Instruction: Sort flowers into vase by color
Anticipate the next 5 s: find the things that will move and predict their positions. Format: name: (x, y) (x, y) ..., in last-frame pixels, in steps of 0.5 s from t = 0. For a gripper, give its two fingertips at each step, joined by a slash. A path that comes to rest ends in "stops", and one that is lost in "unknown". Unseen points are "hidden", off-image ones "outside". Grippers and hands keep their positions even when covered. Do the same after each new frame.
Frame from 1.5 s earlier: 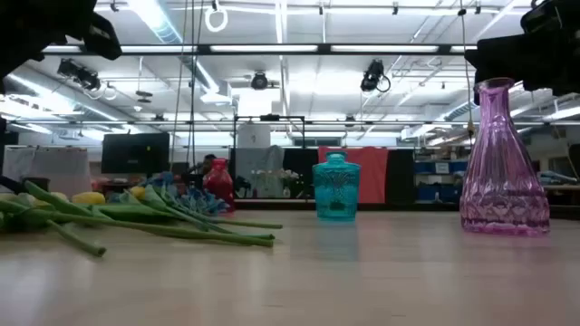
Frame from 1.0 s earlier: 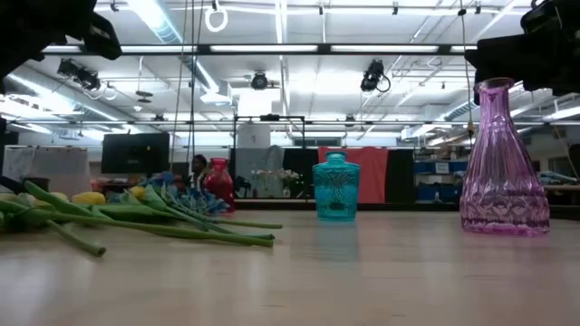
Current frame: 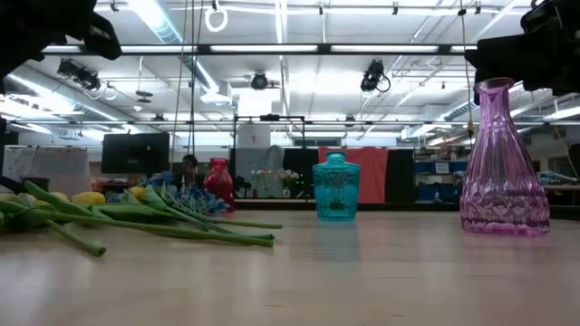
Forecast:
robot's right gripper: (476, 47)/(464, 56) (476, 47)/(464, 56) (476, 47)/(464, 56) (476, 47)/(464, 56) (476, 47)/(464, 56) (476, 47)/(464, 56) (477, 47)/(464, 56) (477, 47)/(464, 56) (476, 47)/(464, 56) (476, 47)/(464, 56) outside

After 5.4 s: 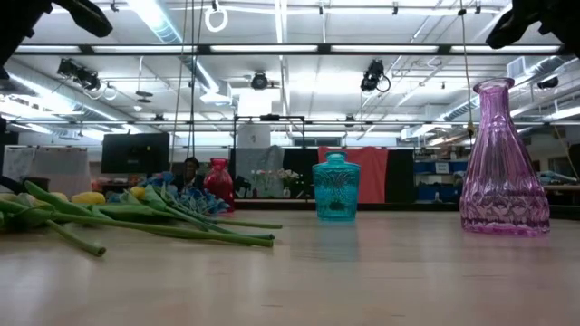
blue flower bunch with thin stem: (186, 199) (186, 199) (186, 199) (186, 199) (186, 199) (186, 199) (186, 199) (186, 199) (181, 200) (169, 198) (156, 197)
yellow tulip: (174, 206) (174, 206) (174, 206) (174, 206) (174, 206) (174, 206) (174, 206) (174, 206) (170, 208) (164, 207) (158, 206)
yellow tulip: (150, 212) (150, 212) (150, 212) (150, 212) (150, 212) (150, 212) (150, 212) (150, 212) (150, 212) (139, 211) (129, 211)
blue flower cluster: (150, 203) (150, 203) (150, 203) (150, 203) (150, 203) (150, 203) (150, 203) (150, 203) (148, 204) (140, 206) (131, 207)
robot's left gripper: outside outside outside outside (157, 23)/(147, 4) (159, 9)/outside (159, 9)/outside (159, 11)/outside (159, 13)/outside (159, 17)/outside (159, 19)/outside
robot's right gripper: outside outside (433, 5)/(428, 17) outside/(352, 7) (295, 43)/(297, 52) (233, 67)/(239, 82) (188, 137)/(201, 148) (176, 198)/(191, 197) (179, 216)/(189, 215) (193, 204)/(194, 204) (204, 170)/(210, 171)

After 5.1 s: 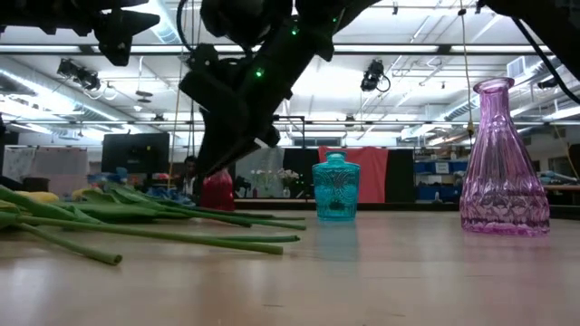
blue flower bunch with thin stem: (156, 197) (156, 197) (158, 197) (155, 187) (192, 179) (201, 196) (201, 196) (201, 196) (204, 193) (221, 163) (216, 83)
yellow tulip: (158, 206) (158, 206) (162, 208) (174, 200) (220, 195) (239, 202) (239, 202) (239, 202) (239, 201) (238, 185) (216, 166)
yellow tulip: (129, 211) (129, 211) (132, 212) (143, 207) (196, 211) (217, 212) (217, 212) (217, 212) (219, 212) (235, 209) (243, 210)
blue flower cluster: (131, 207) (131, 207) (133, 207) (139, 209) (156, 205) (159, 205) (159, 205) (159, 205) (160, 205) (179, 203) (181, 203)
robot's right gripper: (195, 170)/(204, 171) (181, 186)/(190, 185) (195, 212)/(202, 210) (216, 193)/(216, 193) (239, 90)/(239, 90) (237, 68)/(241, 70) (260, 184)/(268, 183) (261, 199)/(267, 196) (265, 213)/(268, 211) (270, 163)/(270, 162) (259, 81)/(259, 78)

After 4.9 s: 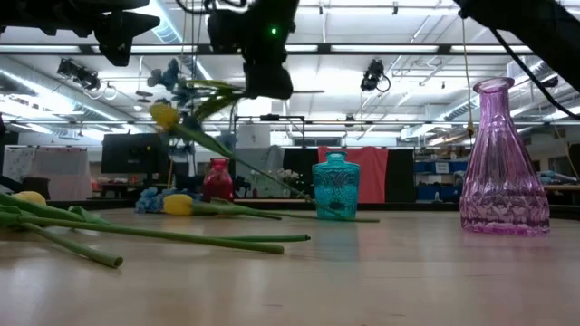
blue flower bunch with thin stem: (207, 97) (240, 46) (246, 9) (246, 7) (269, 16) (291, 34) (297, 42) (297, 48) (312, 60) (308, 81) (304, 89)
yellow tulip: (222, 153) (200, 200) (199, 211) stops
robot's left gripper: (159, 21)/(148, 2) (158, 18)/outside (161, 27)/(150, 8) (173, 55)/(163, 38) (192, 66)/(187, 52) (216, 90)/(217, 81) (234, 110)/(237, 103) (240, 115)/(243, 109) (241, 115)/(243, 107) (240, 119)/(242, 113) (236, 125)/(238, 119)
robot's right gripper: (254, 95)/(254, 92) (285, 39)/(285, 36) (275, 11)/(276, 10) (254, 19)/(256, 20) (277, 29)/(279, 31) (303, 58)/(304, 60) (307, 74)/(308, 75) (306, 73)/(307, 75) (321, 92)/(322, 93) (324, 103)/(327, 106) (335, 118)/(339, 124)

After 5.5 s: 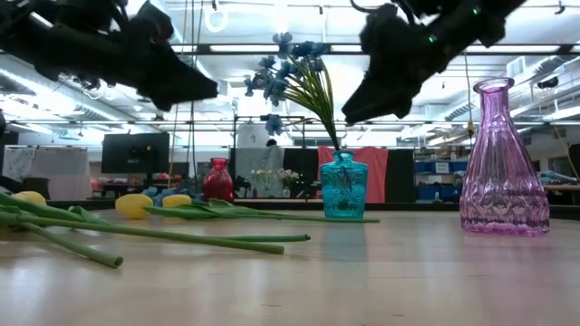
yellow tulip: (199, 211) (199, 211) (199, 211) (199, 211) (199, 211) (203, 211) (212, 212) (201, 179) (218, 98) (322, 19) (386, 2)
robot's left gripper: (217, 90)/(216, 82) (199, 101)/(195, 95) (194, 122)/(188, 114) (192, 105)/(182, 94) (190, 101)/(178, 92) (191, 100)/(179, 91) (191, 99)/(180, 89) (176, 50)/(160, 33) (172, 20)/outside (169, 12)/outside (168, 16)/outside
robot's right gripper: (342, 112)/(345, 121) (308, 108)/(311, 120) (256, 137)/(262, 143) (204, 172)/(217, 172) (222, 198)/(235, 194) (234, 217)/(243, 213) (242, 221)/(243, 221) (223, 182)/(224, 182) (224, 97)/(224, 97) outside outside

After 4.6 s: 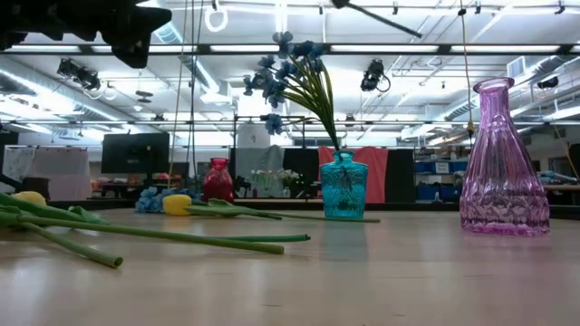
yellow tulip: (343, 3) (397, 2) (434, 2) (448, 6) (477, 20) (481, 28) (477, 35) (480, 38) (484, 41) stops
robot's left gripper: (169, 13)/outside (168, 18)/outside (175, 26)/(160, 9) (180, 34)/(170, 19) (181, 36)/(172, 21) (182, 39)/(175, 24) (181, 40)/(174, 25) (180, 47)/(173, 33) stops
robot's right gripper: outside outside outside outside outside outside outside outside/(452, 12) outside (372, 29)/(376, 36) (334, 36)/(337, 40)

